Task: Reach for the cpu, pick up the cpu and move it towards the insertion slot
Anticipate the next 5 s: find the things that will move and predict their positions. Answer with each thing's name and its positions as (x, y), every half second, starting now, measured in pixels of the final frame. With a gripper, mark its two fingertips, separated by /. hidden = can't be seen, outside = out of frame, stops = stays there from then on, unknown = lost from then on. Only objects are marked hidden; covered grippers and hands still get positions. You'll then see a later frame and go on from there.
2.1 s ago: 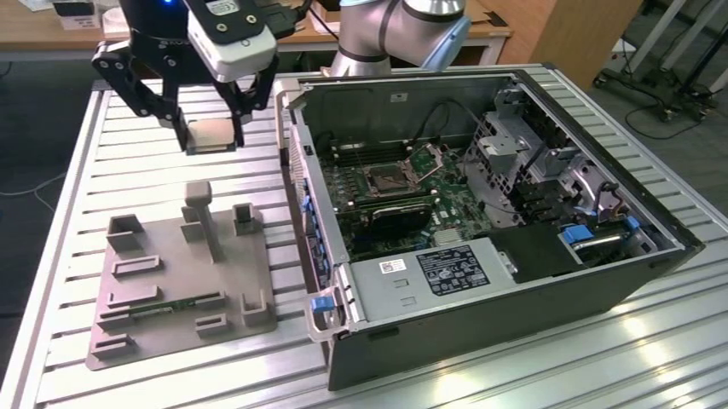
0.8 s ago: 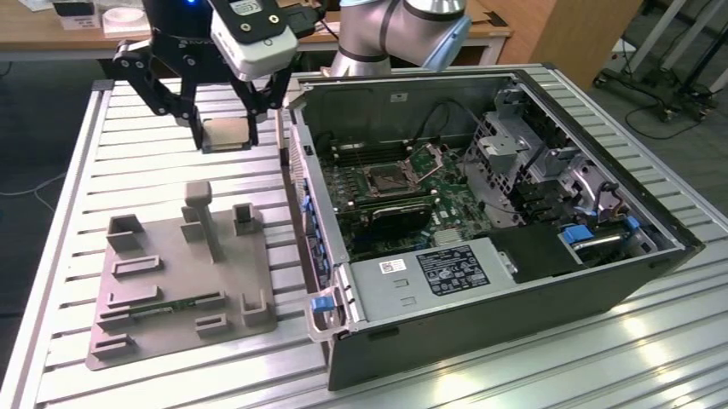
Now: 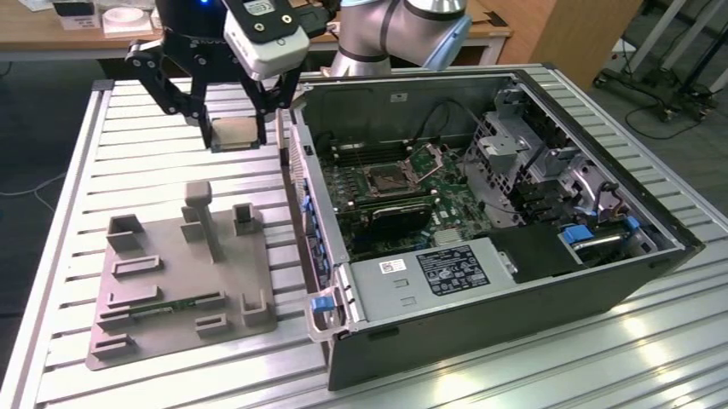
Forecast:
square silver CPU: (234, 132) (239, 131) (244, 131) (249, 131) (254, 130) (259, 130) (264, 130) (269, 129) (274, 129) (279, 128) (284, 128)
black two-finger gripper: (210, 145)/(262, 141) (215, 145)/(267, 140) (220, 145)/(271, 140) (225, 144)/(276, 140) (230, 144)/(281, 139) (235, 144)/(286, 139) (240, 143)/(290, 139) (245, 143)/(295, 138) (250, 142)/(300, 138) (255, 142)/(305, 137) (260, 141)/(310, 137)

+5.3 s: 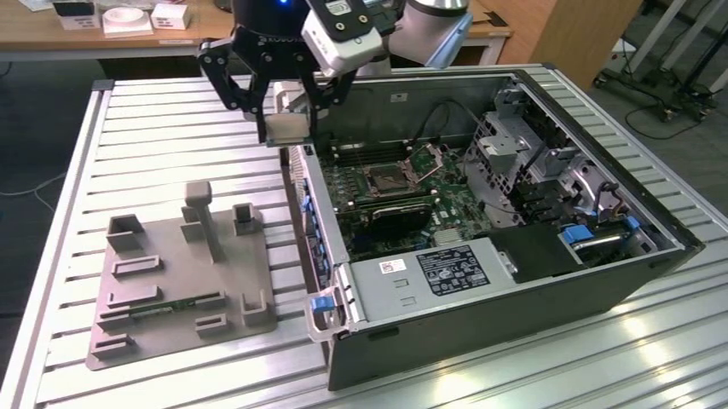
square silver CPU: (287, 127) (291, 127) (295, 127) (300, 126) (304, 126) (309, 126) (314, 125) (319, 125) (323, 124) (327, 124) (331, 124)
black two-finger gripper: (263, 141)/(313, 136) (267, 141)/(317, 136) (271, 140)/(321, 136) (276, 140)/(326, 136) (280, 140)/(330, 135) (285, 139)/(335, 135) (290, 138)/(340, 134) (295, 137)/(344, 133) (299, 137)/(348, 133) (303, 137)/(351, 132) (307, 136)/(355, 132)

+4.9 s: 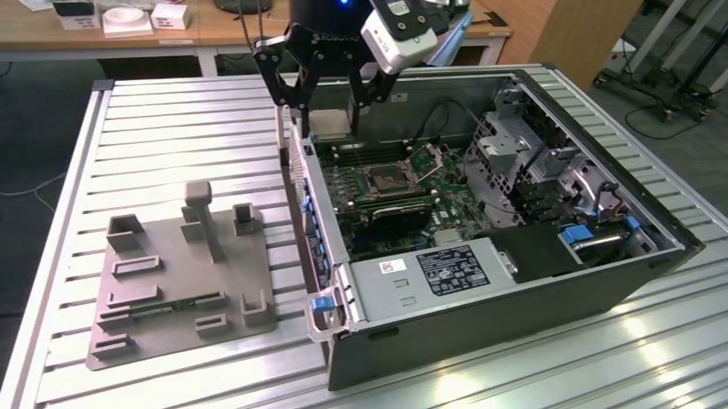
square silver CPU: (330, 124) (334, 123) (339, 123) (343, 122) (347, 122) (352, 122) (356, 121) (361, 121) (366, 120) (370, 120) (374, 119)
black two-finger gripper: (306, 136)/(354, 132) (310, 136)/(358, 132) (315, 136)/(363, 132) (319, 136)/(367, 132) (324, 135)/(371, 131) (328, 135)/(376, 131) (333, 135)/(380, 130) (338, 134)/(385, 130) (342, 134)/(389, 130) (346, 134)/(393, 130) (350, 133)/(397, 128)

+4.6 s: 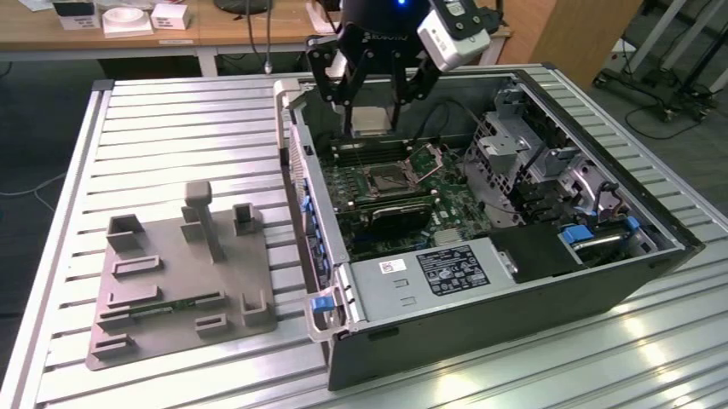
square silver CPU: (371, 120) (375, 119) (378, 119) (380, 119) (381, 119) (380, 119) (383, 119) (387, 119) (392, 118) (396, 118) (398, 118)
black two-finger gripper: (347, 134)/(394, 130) (351, 133)/(398, 128) (355, 133)/(401, 128) (357, 133)/(403, 128) (357, 133)/(404, 128) (356, 133)/(403, 128) (359, 132)/(406, 128) (363, 132)/(409, 127) (369, 131)/(415, 127) (374, 131)/(420, 126) (376, 130)/(422, 125)

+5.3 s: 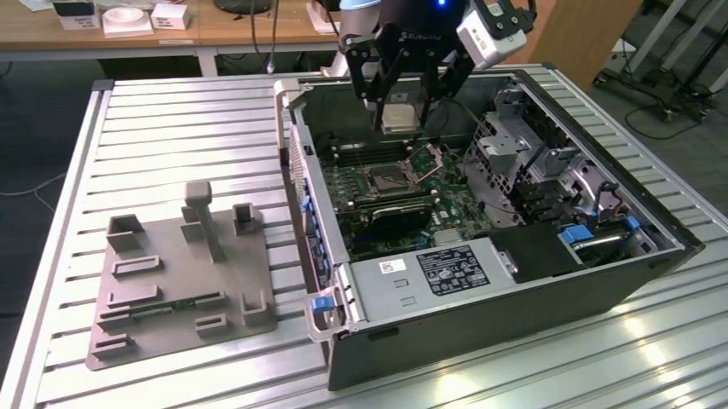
square silver CPU: (399, 117) (398, 116) (397, 113) (397, 112) (397, 110) (397, 108) (394, 104) (391, 100) (389, 97) (386, 93) (384, 90)
black two-finger gripper: (377, 130)/(422, 125) (376, 128)/(421, 124) (375, 126)/(420, 121) (375, 124)/(420, 120) (375, 123)/(419, 118) (375, 120)/(419, 116) (373, 116)/(415, 112) (371, 112)/(412, 108) (369, 108)/(409, 105) (366, 104)/(407, 100) (365, 100)/(405, 97)

